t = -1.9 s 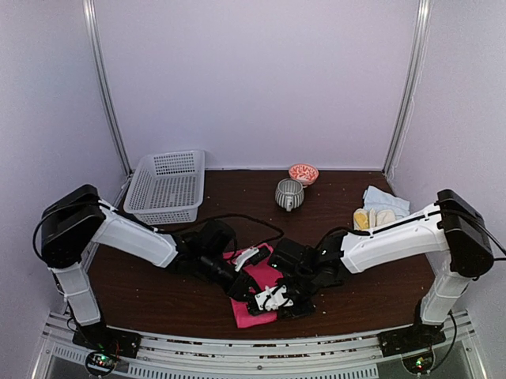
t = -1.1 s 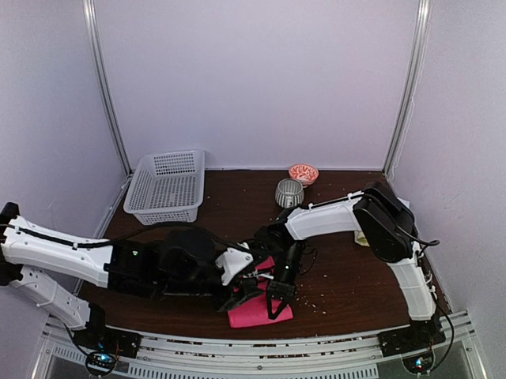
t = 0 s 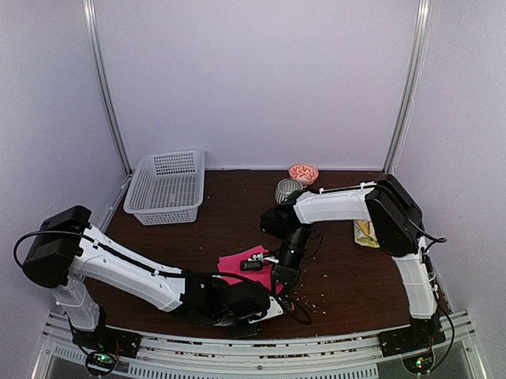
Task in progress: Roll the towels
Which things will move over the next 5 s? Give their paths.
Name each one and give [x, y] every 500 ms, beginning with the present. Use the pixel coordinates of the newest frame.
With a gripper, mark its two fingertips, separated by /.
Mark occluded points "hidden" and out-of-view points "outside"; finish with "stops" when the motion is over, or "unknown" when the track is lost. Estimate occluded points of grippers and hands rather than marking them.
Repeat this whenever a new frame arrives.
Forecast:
robot's left gripper: [259, 314]/[260, 318] [259, 316]/[259, 319] [259, 315]/[259, 318] [262, 314]/[263, 317] [267, 313]/[267, 315] [267, 313]/[268, 315] [258, 306]/[262, 313] [212, 236]/[233, 256] [255, 267]/[263, 297] [255, 309]/[257, 331] [259, 310]/[260, 320]
robot's right gripper: [276, 301]/[277, 298] [256, 274]/[258, 271] [254, 264]/[257, 261] [286, 211]/[288, 204] [304, 284]/[299, 268] [284, 316]/[277, 298] [276, 312]/[272, 305] [272, 321]/[270, 316] [270, 314]/[270, 313] stops

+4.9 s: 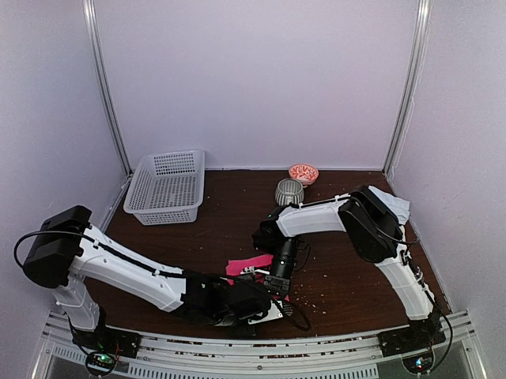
pink towel: [257, 290] [266, 288] [276, 285] [276, 285] [275, 285] [274, 285] [273, 284] [273, 283] [273, 283] [273, 283] [276, 286]
robot's left gripper: [258, 310]/[259, 322] [262, 311]/[263, 317] [278, 305]/[279, 308] [277, 304]/[278, 306] [276, 305]/[277, 306] [268, 300]/[271, 306] [244, 242]/[253, 262] [264, 294]/[265, 317] [271, 284]/[271, 307] [269, 293]/[269, 303] [272, 300]/[272, 304]
robot's right gripper: [270, 314]/[271, 313] [278, 276]/[276, 270] [327, 182]/[324, 163] [306, 305]/[299, 288] [293, 311]/[287, 294] [284, 306]/[283, 300] [281, 300]/[281, 297] [280, 297]/[280, 297] [280, 297]/[280, 297] [280, 297]/[281, 296] [293, 232]/[292, 227]

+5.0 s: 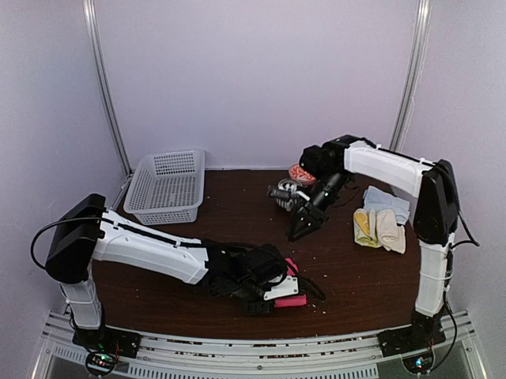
pink towel: [275, 286] [284, 290] [285, 290] [284, 290] [281, 293] [277, 303] [276, 308] [275, 309] [276, 309] [277, 308] [279, 304]
robot's left gripper: [271, 299]/[272, 303] [284, 302]/[285, 304] [284, 300]/[284, 300] [283, 299]/[284, 300] [280, 295]/[284, 301] [247, 232]/[266, 249] [220, 192]/[237, 209] [272, 287]/[275, 317] [272, 305]/[272, 329] [273, 313]/[273, 322] [273, 305]/[274, 313]
robot's right gripper: [291, 240]/[290, 236] [332, 197]/[326, 180] [311, 306]/[304, 289] [296, 307]/[292, 288] [293, 303]/[291, 295] [288, 315]/[285, 309] [284, 316]/[283, 313] [284, 316]/[284, 315] [284, 317]/[284, 315] [287, 315]/[285, 310] [305, 220]/[306, 189]

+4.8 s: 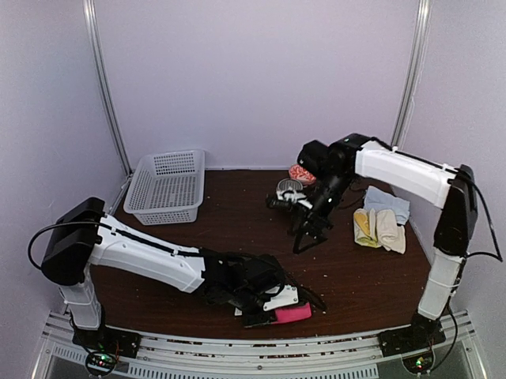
pink towel: [278, 306] [280, 301] [283, 298] [282, 298] [280, 298] [276, 297] [273, 293] [274, 293] [276, 295] hidden [281, 299]
robot's left gripper: [273, 310]/[274, 318] [278, 303]/[279, 308] [279, 301]/[281, 306] [279, 301]/[281, 306] [279, 301]/[281, 306] [256, 281]/[262, 294] [249, 245]/[256, 272] [272, 284]/[271, 315] [276, 282]/[273, 313] [276, 288]/[274, 311] [278, 292]/[277, 307]
robot's right gripper: [295, 254]/[291, 237] [323, 209]/[324, 173] [318, 305]/[308, 285] [308, 317]/[300, 295] [294, 312]/[287, 291] [283, 302]/[281, 295] [280, 295]/[279, 291] [281, 298]/[280, 296] [281, 300]/[281, 299] [283, 301]/[283, 300] [287, 300]/[287, 298]

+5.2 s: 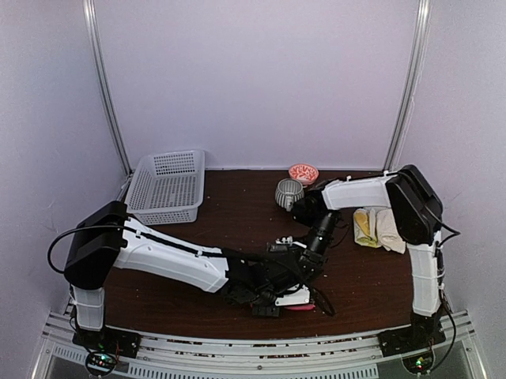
pink towel: [283, 298] [268, 271] [237, 210] [193, 170] [177, 151] [179, 159] [178, 168] [174, 173] stops
robot's left gripper: [280, 290]/[278, 305] [264, 259]/[264, 273] [228, 201]/[229, 213] [175, 153]/[179, 163] [173, 151]/[176, 159] [175, 155]/[177, 162] [174, 166]/[175, 173] [169, 169]/[170, 176] [171, 167]/[171, 174] [175, 166]/[175, 175] [177, 163]/[176, 184]
robot's right gripper: [299, 288]/[296, 283] [334, 258]/[334, 244] [340, 265]/[343, 250] [338, 265]/[340, 251] [338, 266]/[340, 252] [337, 269]/[339, 255] [337, 271]/[338, 258] [336, 274]/[338, 261] stops

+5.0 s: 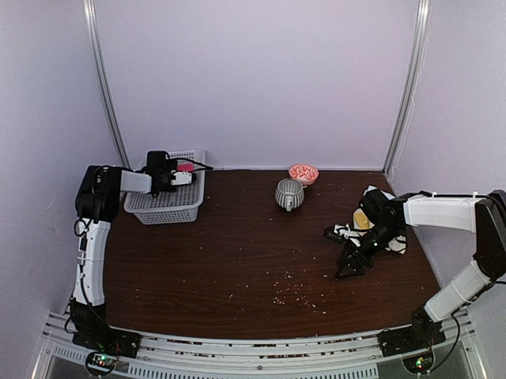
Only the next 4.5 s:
robot's left gripper: [176, 164]/[176, 183] [182, 164]/[181, 188] [181, 162]/[182, 186] [182, 159]/[184, 182] [182, 162]/[183, 185] [183, 165]/[184, 189] [178, 141]/[184, 167] [179, 116]/[201, 139] [182, 149]/[208, 168] [196, 160]/[221, 177]
robot's right gripper: [336, 276]/[338, 264] [336, 276]/[338, 264] [336, 276]/[338, 264] [336, 277]/[338, 265] [336, 278]/[338, 266] [337, 278]/[338, 265] [335, 264]/[337, 251] [345, 197]/[362, 181] [377, 200]/[392, 196] [395, 207]/[407, 205]

